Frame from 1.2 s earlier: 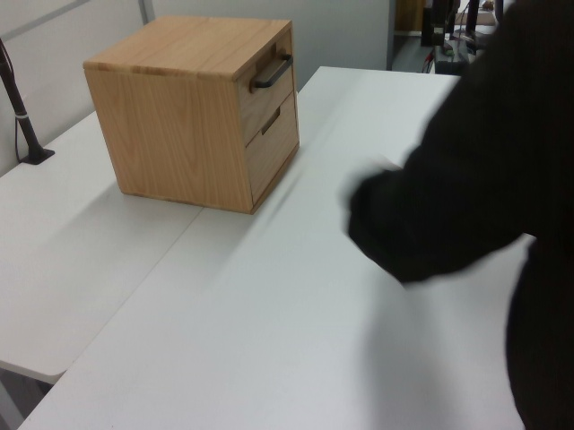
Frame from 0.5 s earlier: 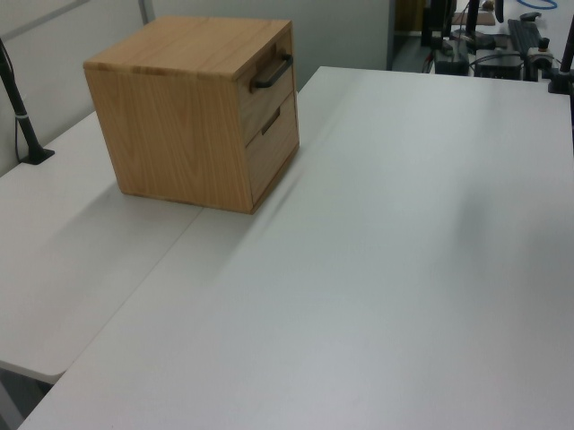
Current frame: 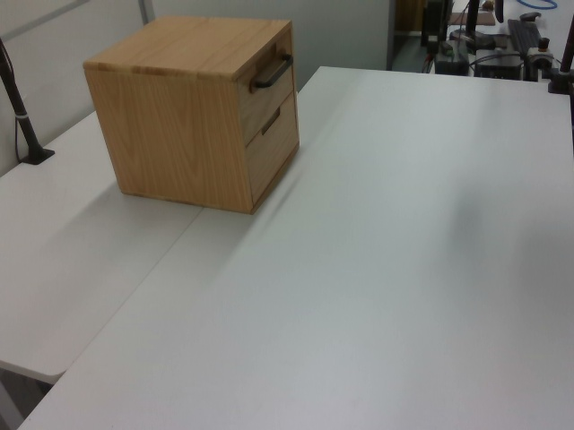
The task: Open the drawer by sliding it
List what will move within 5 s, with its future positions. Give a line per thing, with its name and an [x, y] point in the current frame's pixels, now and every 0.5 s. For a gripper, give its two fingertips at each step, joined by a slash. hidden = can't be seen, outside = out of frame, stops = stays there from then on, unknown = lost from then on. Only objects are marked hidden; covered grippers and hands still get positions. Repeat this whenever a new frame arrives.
wooden drawer with black handle: [233, 82] [233, 82] [233, 82] [233, 82] [233, 82] [233, 82] [235, 82] [248, 83] [282, 86] [306, 88] [319, 89]
gripper: [439, 41]/[431, 54] [403, 39]/[385, 41] [355, 48]/[322, 27] [311, 73]/[281, 45] [290, 80]/[270, 58] [287, 84]/[270, 65] [278, 79]/[273, 74] [291, 77]/[286, 71] [336, 78]/[330, 74] [367, 79]/[361, 75] [393, 80]/[385, 74]

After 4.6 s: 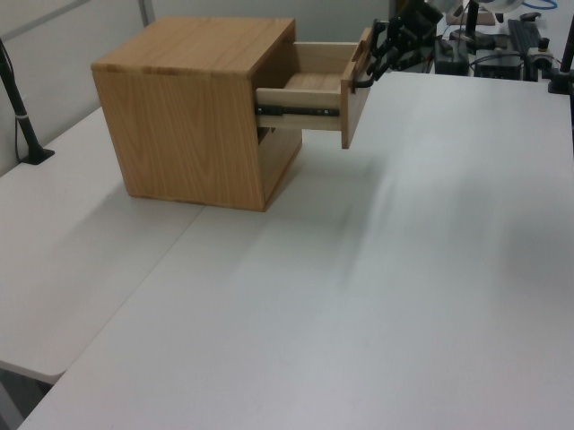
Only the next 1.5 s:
wooden drawer with black handle: [311, 88] [323, 90] stops
gripper: [373, 79]/[367, 75] [402, 71]/[387, 61] [462, 38]/[440, 32] [475, 33]/[465, 47]

